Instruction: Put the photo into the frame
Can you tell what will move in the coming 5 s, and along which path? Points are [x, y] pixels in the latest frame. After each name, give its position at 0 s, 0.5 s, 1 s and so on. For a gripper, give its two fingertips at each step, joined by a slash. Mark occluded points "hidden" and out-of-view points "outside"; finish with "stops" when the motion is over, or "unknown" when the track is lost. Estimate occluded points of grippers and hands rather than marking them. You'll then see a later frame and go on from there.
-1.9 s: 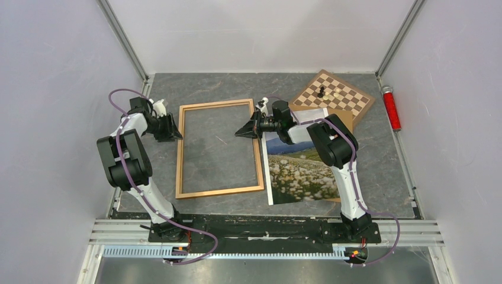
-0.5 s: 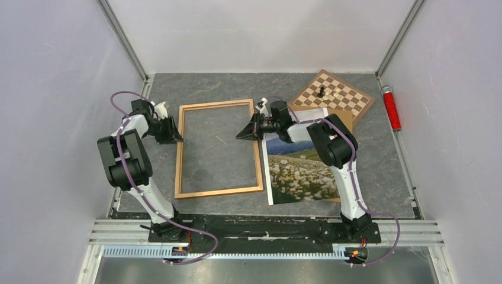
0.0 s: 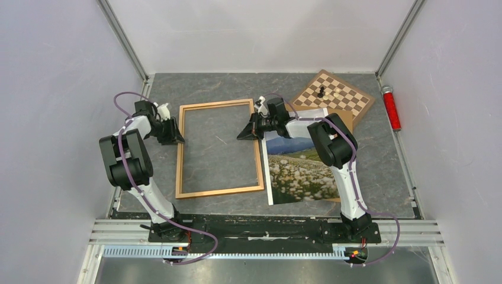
robot's left gripper: [179, 143]/[185, 141] [181, 144]/[187, 143] [175, 135]/[184, 134] [204, 126]/[213, 128] [226, 135]/[234, 138] [224, 139]/[232, 142] [208, 133]/[217, 135] [179, 138]/[187, 138] [173, 145]/[180, 144] [179, 149]/[183, 148] [179, 149]/[184, 148]

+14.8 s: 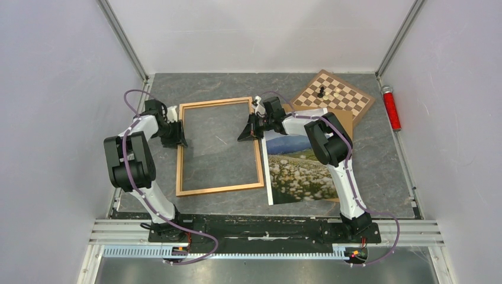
robot's left gripper: [179, 147]/[187, 146] [199, 125]/[207, 126] [223, 131]/[231, 134] [222, 137]/[229, 139] [222, 138]/[229, 140] [222, 138]/[229, 140] [222, 138]/[229, 140] [222, 138]/[229, 140] [222, 138]/[229, 140] [222, 138]/[230, 140] [217, 123]/[230, 128]
robot's right gripper: [239, 140]/[239, 140] [239, 140]/[239, 140] [239, 140]/[239, 140] [239, 140]/[239, 140] [238, 139]/[239, 140] [237, 138]/[241, 139] [238, 136]/[244, 138] [245, 130]/[252, 132] [248, 122]/[256, 123] [249, 121]/[261, 121] [263, 120]/[278, 115]

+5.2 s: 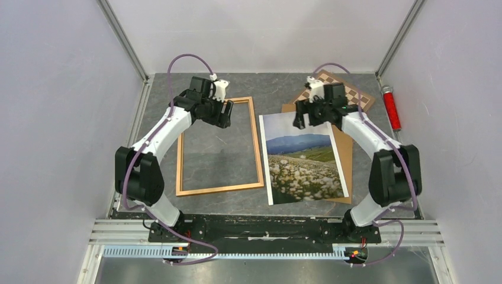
robot's left gripper: [215, 119]/[230, 124] [238, 124]/[251, 131] [270, 149]/[280, 158] [265, 157]/[275, 167] [262, 157]/[273, 168] [260, 153]/[273, 161] [265, 157]/[278, 162] [264, 163]/[277, 166] [269, 165]/[279, 167] [269, 158]/[273, 158] [274, 152]/[277, 153]
robot's right gripper: [293, 124]/[309, 119] [326, 147]/[342, 143] [329, 161]/[343, 157] [329, 161]/[342, 158] [331, 161]/[343, 158] [333, 159]/[346, 159] [337, 159]/[351, 159] [336, 159]/[350, 159] [332, 161]/[345, 159] stops

